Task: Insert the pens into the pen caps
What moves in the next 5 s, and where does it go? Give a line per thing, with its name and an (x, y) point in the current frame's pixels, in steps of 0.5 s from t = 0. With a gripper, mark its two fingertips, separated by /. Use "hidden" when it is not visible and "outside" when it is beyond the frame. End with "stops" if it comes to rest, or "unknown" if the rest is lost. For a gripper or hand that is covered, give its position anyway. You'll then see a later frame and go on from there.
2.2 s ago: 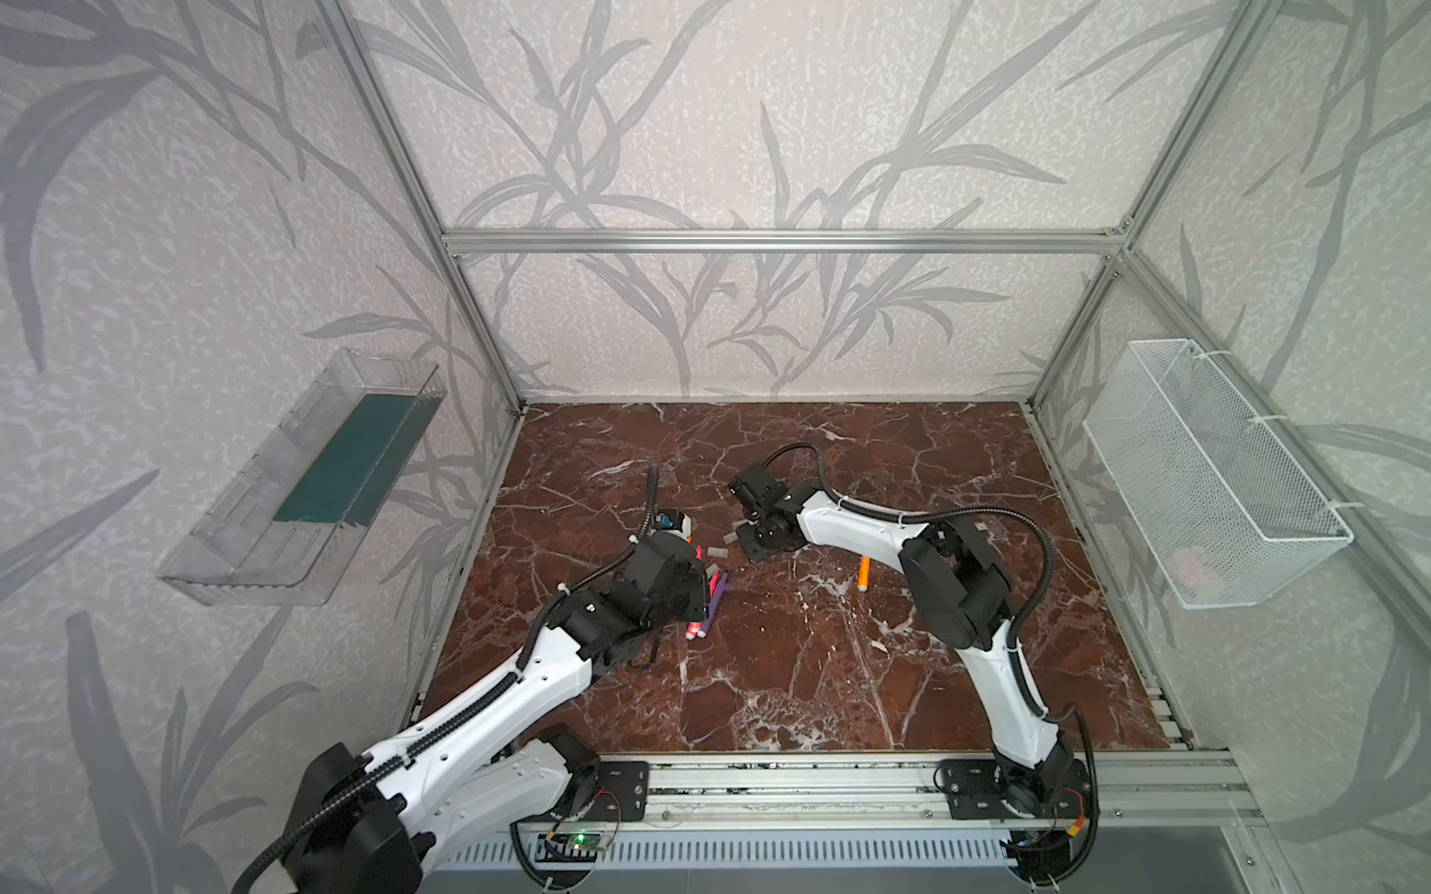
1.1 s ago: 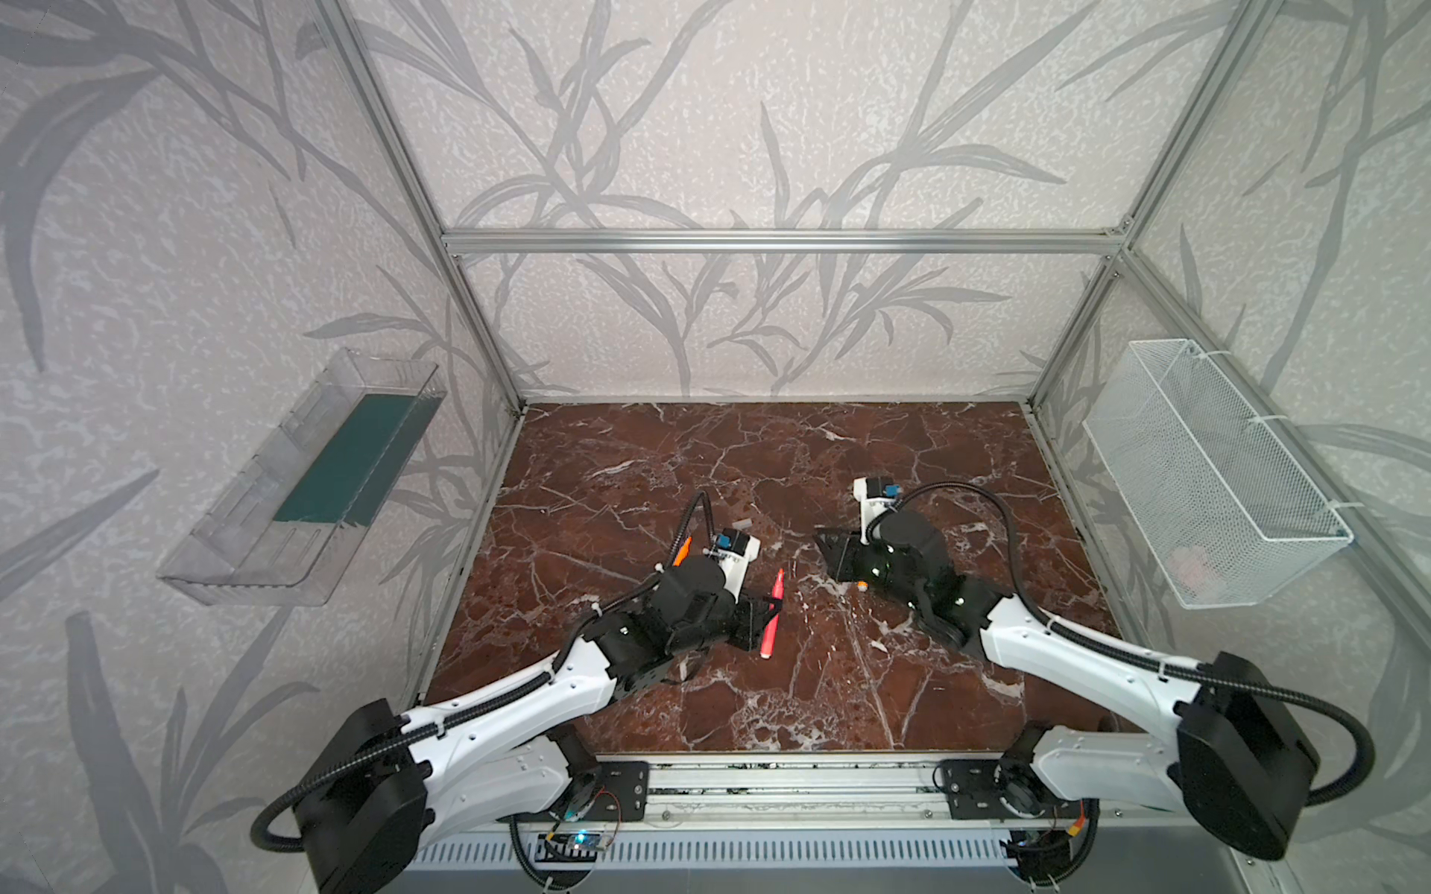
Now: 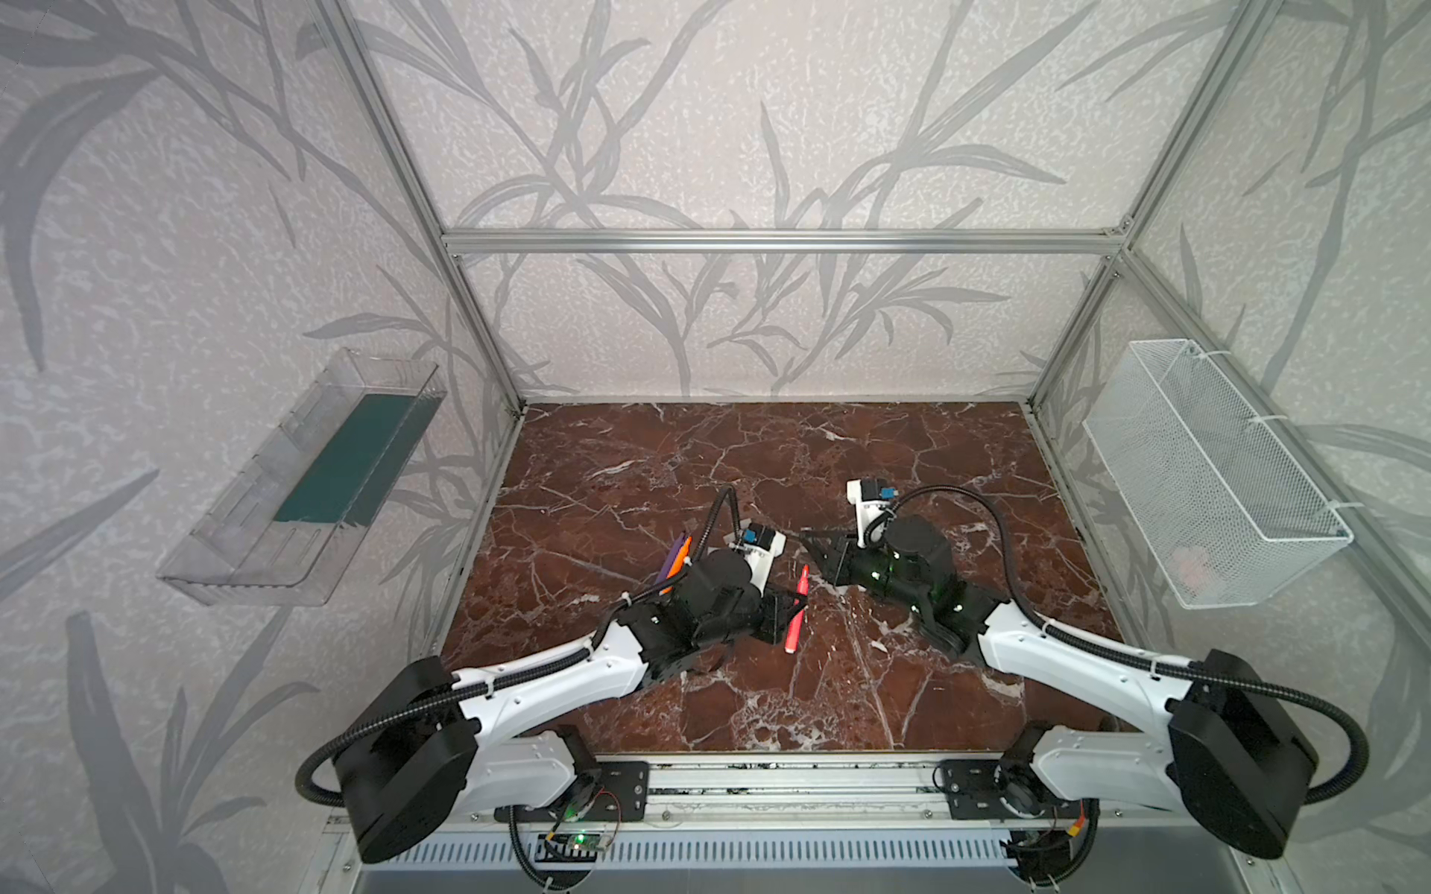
pink highlighter pen: (798, 610) (797, 605) (795, 600) (791, 596) (791, 592) (787, 590) (787, 592) (788, 594) (788, 599) (780, 585) (771, 565)
robot's left gripper: (802, 600)/(807, 602) (799, 596)/(804, 597) (799, 590)/(804, 592) (796, 585)/(800, 587) (791, 578)/(796, 579) (787, 577)/(791, 578) (786, 576)/(790, 577) (786, 577)/(789, 578) (789, 582)/(793, 584) (776, 560)/(780, 561) (766, 554)/(770, 555)
robot's right gripper: (802, 536)/(806, 536) (802, 538)/(806, 538) (795, 541)/(799, 541) (793, 546)/(797, 546) (789, 548)/(793, 547) (783, 548)/(787, 547) (783, 549)/(786, 546) (783, 551)/(786, 548) (794, 554)/(796, 551) (796, 575)/(796, 575) (817, 564)/(817, 564)

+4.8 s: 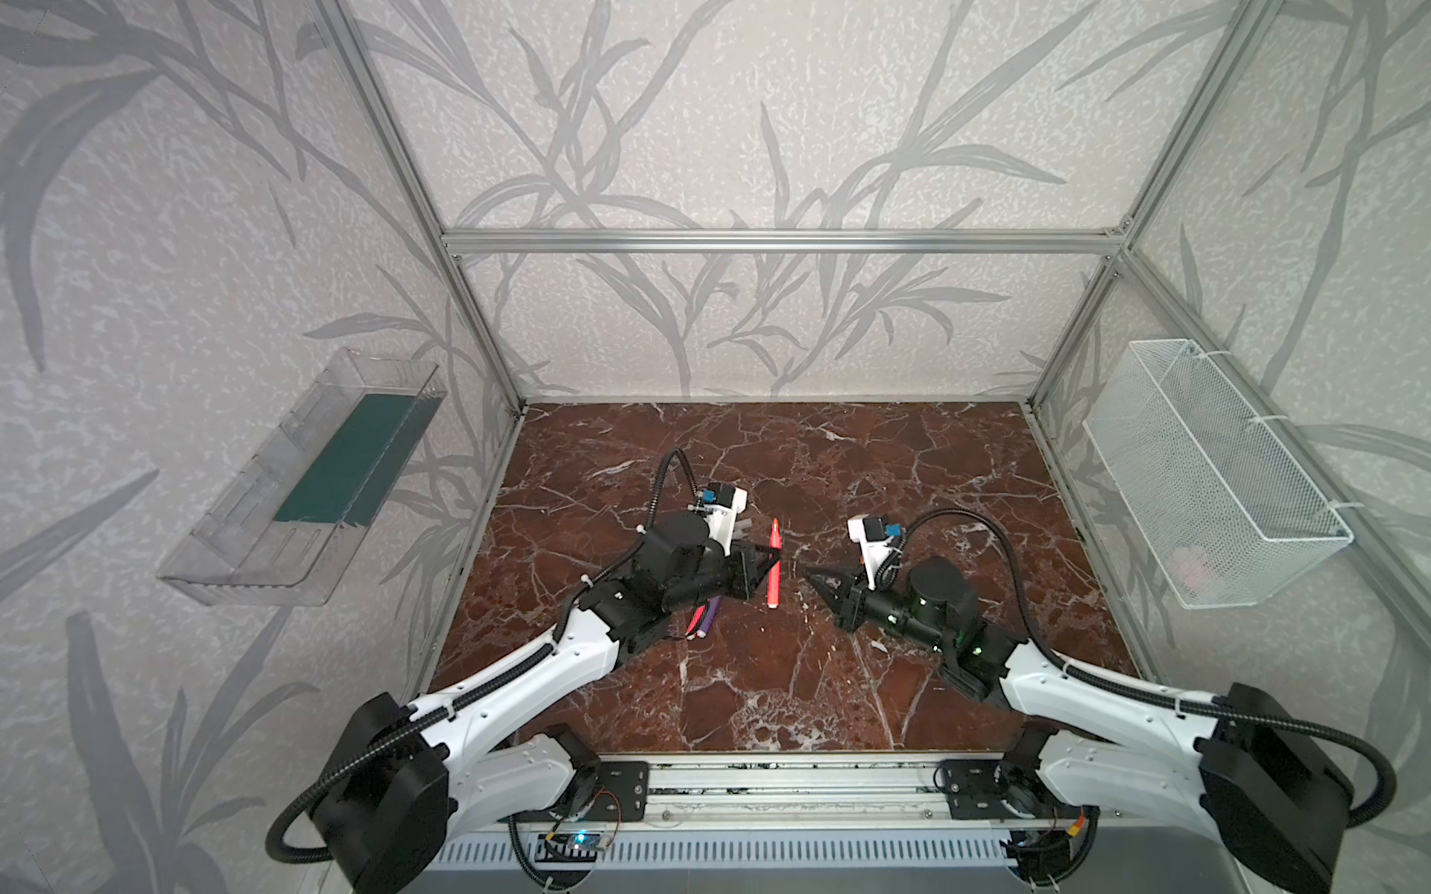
pink highlighter pen: (774, 563) (766, 568) (759, 573) (698, 559) (601, 534) (760, 577) (789, 588) stops
robot's left gripper: (775, 553)/(779, 554) (763, 559)/(767, 559) (774, 576)/(778, 576) (680, 527)/(686, 526) (602, 524)/(607, 521) (763, 564)/(768, 564) (789, 580)/(794, 580) (733, 513)/(770, 506) (618, 436)/(634, 419) (616, 456)/(637, 432) (629, 461)/(646, 436)
robot's right gripper: (804, 574)/(804, 573) (828, 564)/(828, 564) (837, 565)/(845, 563) (783, 523)/(807, 515) (667, 451)/(691, 431) (820, 451)/(851, 446) (843, 485)/(876, 483) (839, 513)/(878, 510) (806, 543)/(844, 535) (791, 536)/(830, 528) (789, 538)/(827, 529)

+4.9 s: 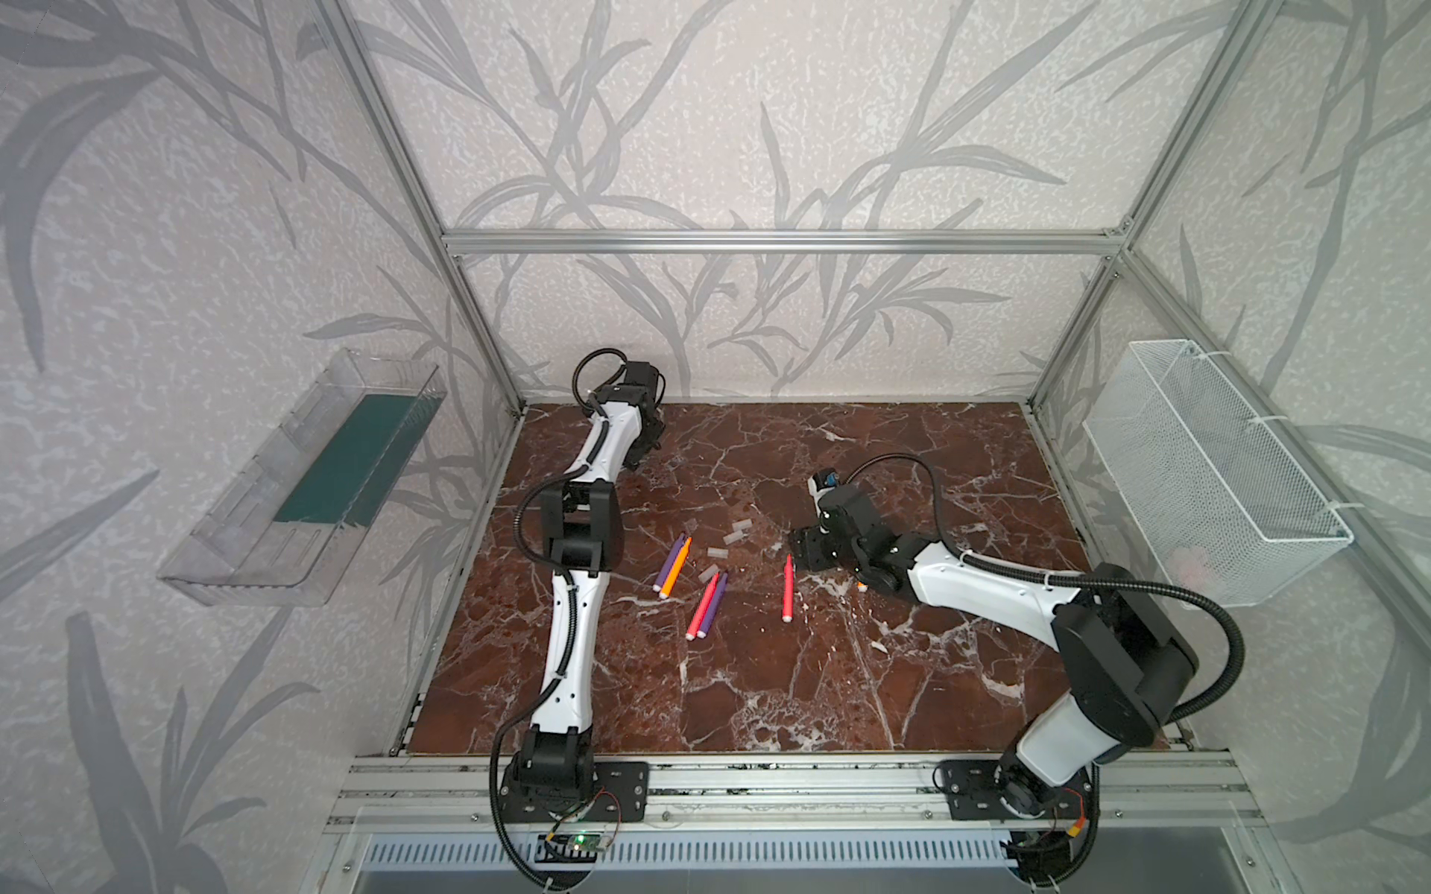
robot's left gripper: (628, 463)/(646, 438) (627, 459)/(641, 439) (629, 454)/(638, 444) (635, 463)/(640, 458) (629, 467)/(639, 458) (633, 467)/(641, 460) (635, 464)/(638, 461) (633, 454)/(637, 451) (604, 492)/(609, 489) (600, 489)/(604, 486) (628, 486)/(633, 483)
robot's right gripper: (789, 538)/(827, 529) (789, 538)/(827, 529) (789, 537)/(827, 528) (789, 536)/(828, 527) (790, 537)/(828, 529) (790, 537)/(828, 528) (794, 549)/(834, 540) (782, 595)/(821, 582) (778, 595)/(803, 586) (783, 596)/(801, 589) (780, 591)/(787, 589)

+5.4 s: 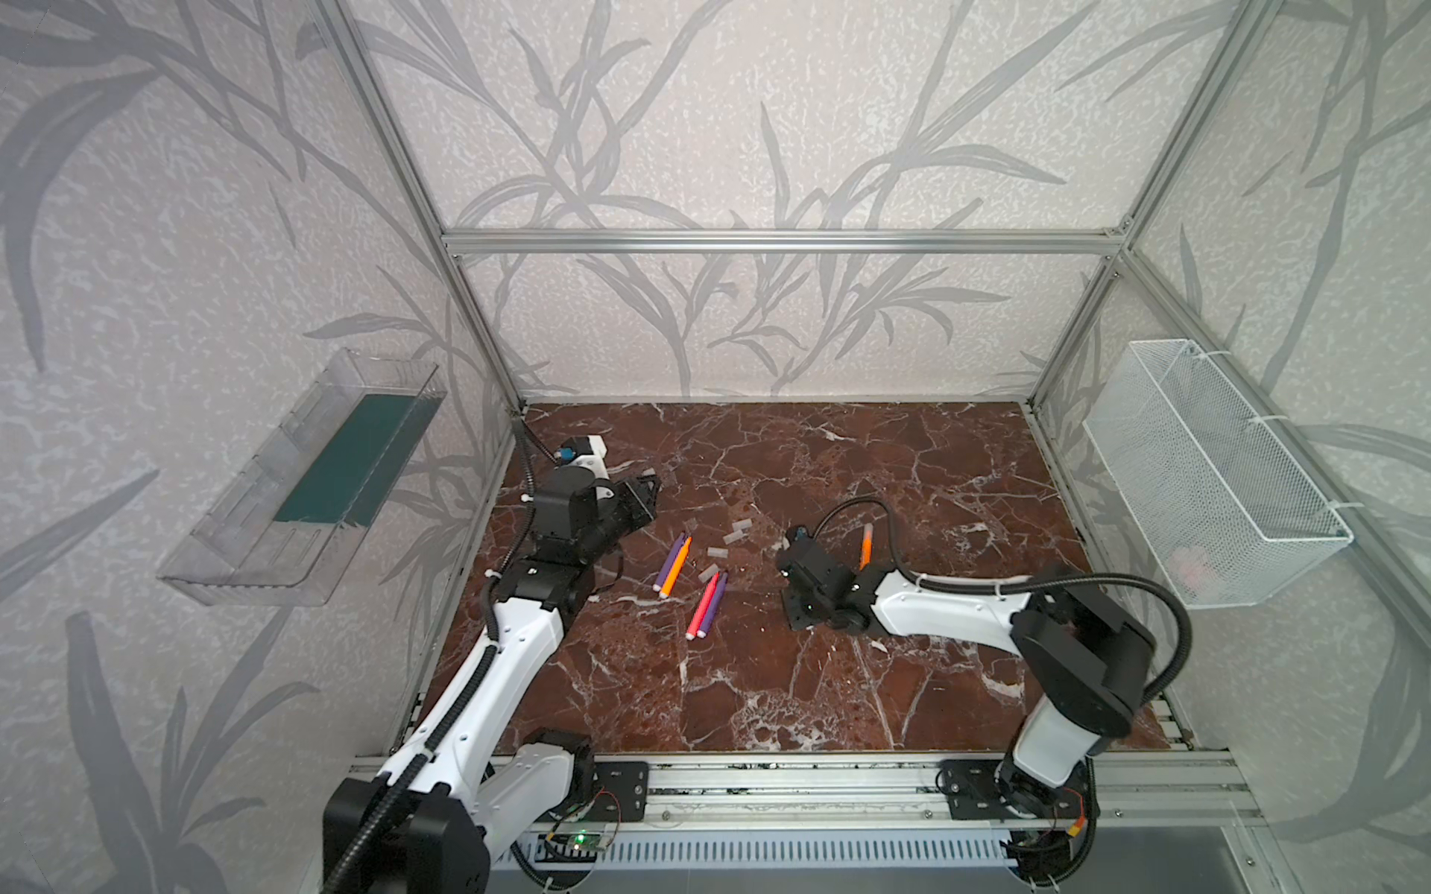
translucent pen cap: (648, 474) (731, 489) (760, 503) (757, 498) (756, 497) (757, 498) (760, 499) (765, 500) (770, 500) stops
robot's left gripper: (655, 482)/(659, 480) (733, 494)/(737, 494) (762, 507)/(766, 508) (761, 504)/(765, 505) (760, 501)/(764, 501) (761, 503)/(765, 504) (763, 504)/(767, 504) (766, 503)/(770, 504) (777, 505)/(781, 505) (777, 511)/(782, 512) (785, 515)/(789, 517)
robot's right gripper: (793, 597)/(800, 595) (789, 580)/(794, 578) (776, 576)/(780, 572) (772, 571)/(776, 568) (772, 571)/(775, 567) (771, 569)/(775, 565) (773, 565)/(777, 562) (775, 560)/(779, 557) (775, 559)/(779, 556) (782, 557)/(786, 554) (788, 556)/(791, 553)

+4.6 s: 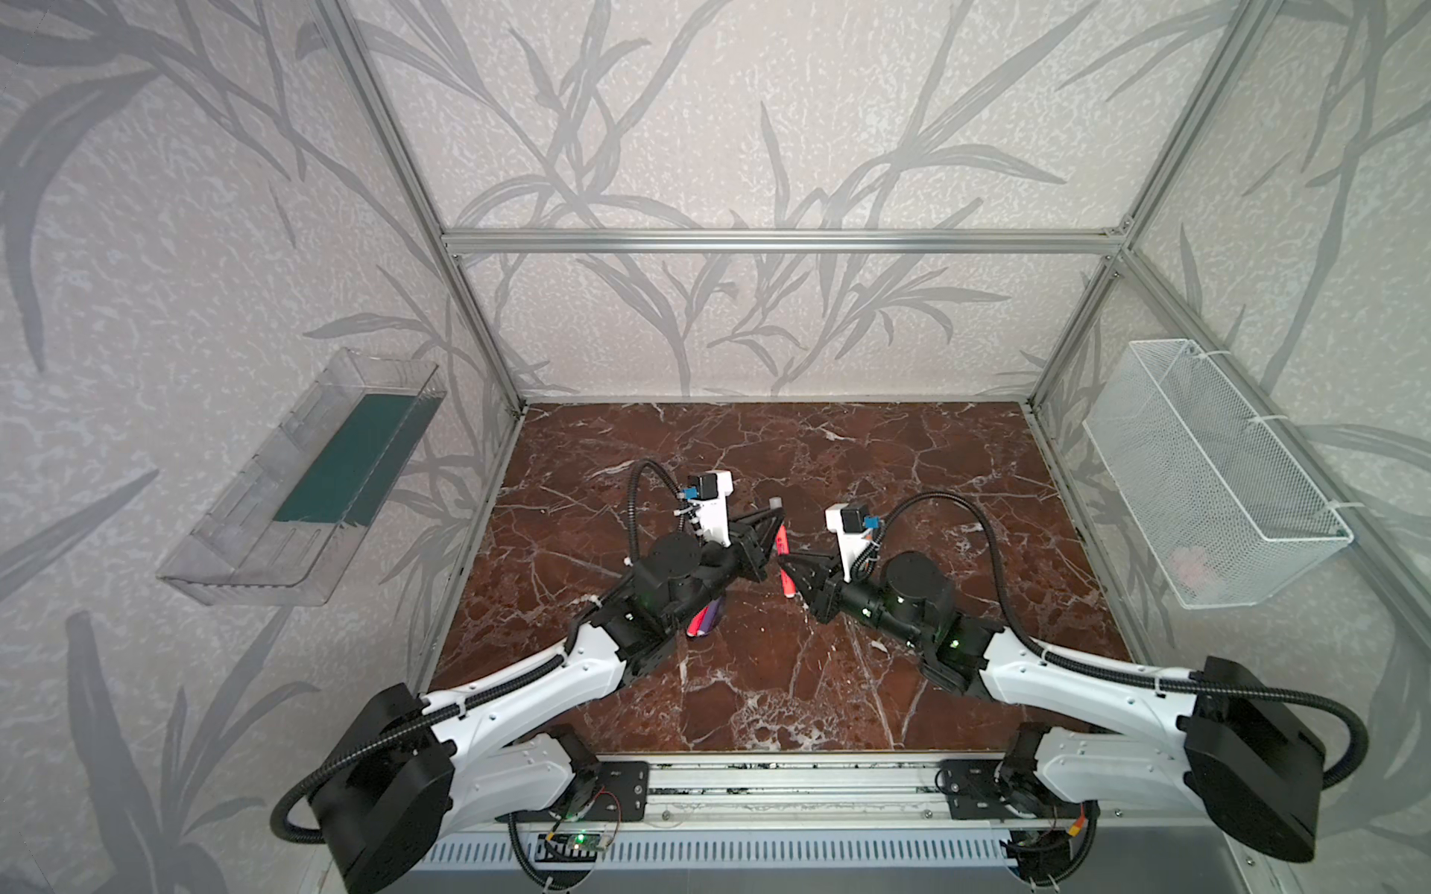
pink highlighter pen: (785, 557) (789, 557) (791, 557) (793, 560) (796, 560) (799, 558) (792, 569) (778, 620) stops
translucent pen cap: (776, 507) (780, 507) (780, 505) (783, 509) (789, 512) (797, 510) (809, 523) (823, 588) hidden (808, 601) (803, 592)
robot's left gripper: (778, 512)/(783, 513) (786, 514)/(790, 515) (786, 514)/(790, 515) (792, 519)/(796, 519) (793, 524)/(797, 525) (803, 516)/(807, 516) (807, 522)/(811, 523) (797, 563)/(838, 572) (763, 569)/(808, 580) (752, 612)/(792, 626) (773, 625)/(787, 630)
robot's right gripper: (782, 557)/(786, 554) (788, 555)/(791, 552) (790, 553)/(793, 550) (791, 554)/(794, 552) (794, 557)/(799, 555) (800, 546)/(802, 544) (802, 551)/(804, 549) (844, 505)/(844, 505) (860, 530)/(873, 531) (828, 574)/(852, 571) (826, 607)/(848, 602)

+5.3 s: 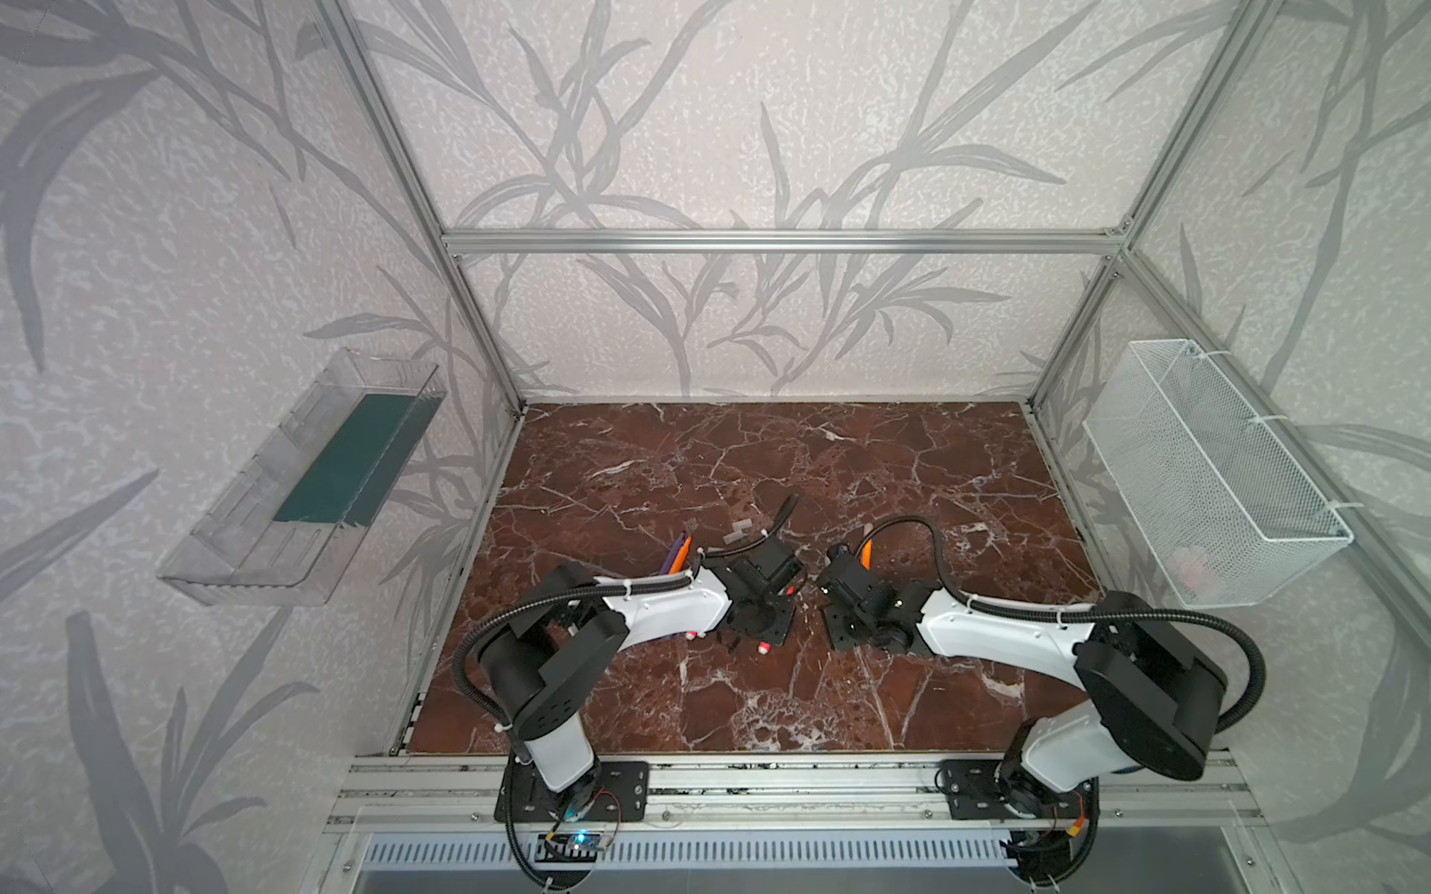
robot's right gripper: (827, 622)/(855, 614) (844, 622)/(859, 618) (848, 613)/(865, 610) (850, 607)/(865, 604) (856, 612)/(874, 609) (856, 595)/(870, 593) (842, 564)/(857, 563) (841, 558)/(862, 558) (828, 579)/(849, 583) (817, 577)/(837, 583) (815, 568)/(829, 570)

